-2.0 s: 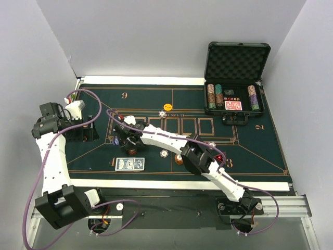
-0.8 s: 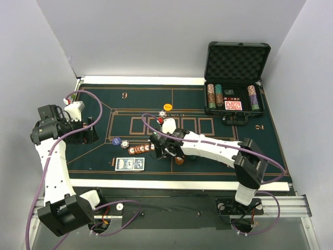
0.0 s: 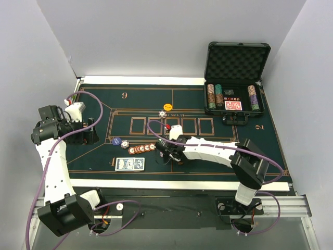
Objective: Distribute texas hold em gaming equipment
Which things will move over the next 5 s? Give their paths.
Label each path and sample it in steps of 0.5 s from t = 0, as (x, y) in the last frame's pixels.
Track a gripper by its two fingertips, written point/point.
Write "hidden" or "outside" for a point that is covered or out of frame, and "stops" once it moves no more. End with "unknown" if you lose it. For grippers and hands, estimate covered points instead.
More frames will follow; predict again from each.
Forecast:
right gripper: (172, 159)/(185, 159) (174, 159)/(184, 158) (174, 159)/(184, 158) (175, 150)/(185, 150) (176, 137)/(185, 137) (173, 119)/(183, 119) (175, 115)/(185, 115) (166, 119)/(182, 120) (152, 134)/(170, 134) (143, 148)/(160, 148) (137, 148)/(154, 148)

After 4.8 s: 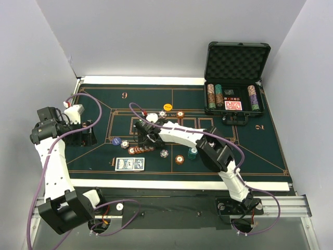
orange poker chips: (141, 149) (136, 150) (133, 150) stops
right gripper: (141, 147)/(157, 147) (130, 150)/(146, 149) (130, 152)/(145, 151) (145, 153)/(160, 152) (167, 159)/(181, 158) (173, 160)/(185, 160) (174, 160)/(185, 160) (175, 161)/(185, 160) (187, 166)/(196, 165) (199, 167)/(209, 167) (208, 165)/(218, 165)

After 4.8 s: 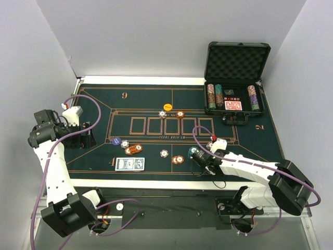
right gripper: (208, 166)/(217, 167) (209, 162)/(219, 163) (210, 160)/(221, 160) (207, 156)/(220, 157) (198, 152)/(213, 153) (186, 151)/(201, 152) (187, 151)/(199, 152) (188, 151)/(198, 152) (188, 149)/(198, 150) (177, 147)/(186, 147) (146, 145)/(156, 144)

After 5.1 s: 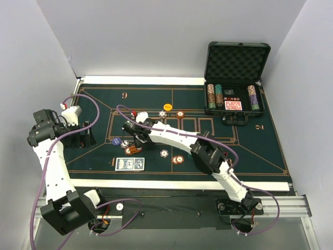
right gripper: (136, 144)/(146, 144) (136, 140)/(145, 140) (135, 140)/(145, 140) (132, 142)/(147, 141) (159, 142)/(174, 142) (184, 149)/(200, 151) (186, 151)/(199, 152) (188, 152)/(198, 153) (188, 152)/(198, 153) (188, 148)/(198, 149) (182, 132)/(192, 133)

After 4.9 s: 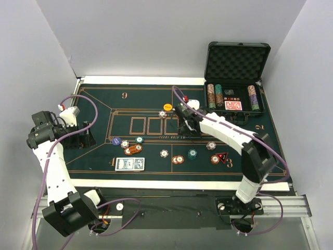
green poker chip stack: (193, 154) (193, 154) (193, 154) (193, 154) (193, 154) (193, 154) (193, 154) (193, 153) (198, 153) (205, 155) (206, 157)
right gripper: (184, 133)/(194, 134) (171, 124)/(181, 124) (167, 123)/(179, 124) (173, 125)/(187, 126) (179, 133)/(191, 134) (183, 142)/(194, 143) (187, 152)/(198, 153) (188, 151)/(198, 153) (193, 151)/(203, 152) (200, 153)/(210, 155) (200, 155)/(212, 157)

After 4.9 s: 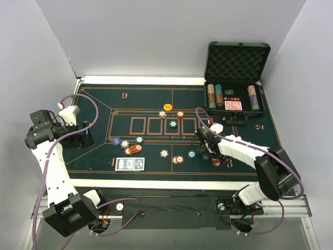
blue-backed card deck: (130, 164) (130, 164) (130, 164) (130, 164) (130, 164) (130, 164) (130, 164) (130, 164) (131, 164) (136, 159) (140, 155)
left gripper: (92, 144)/(85, 123) (101, 154)/(96, 134) (110, 164)/(107, 145) (117, 171)/(117, 153) (121, 172)/(121, 155) (123, 172)/(123, 155) (124, 172)/(124, 156) (124, 172)/(124, 157) (126, 172)/(125, 157) (129, 167)/(128, 153) (132, 162)/(130, 149)
right gripper: (200, 155)/(213, 157) (197, 153)/(210, 155) (194, 152)/(207, 153) (191, 149)/(205, 151) (191, 146)/(202, 148) (190, 145)/(201, 147) (189, 144)/(200, 147) (189, 144)/(199, 147) (186, 145)/(196, 148) (171, 145)/(180, 150) (155, 147)/(161, 153)

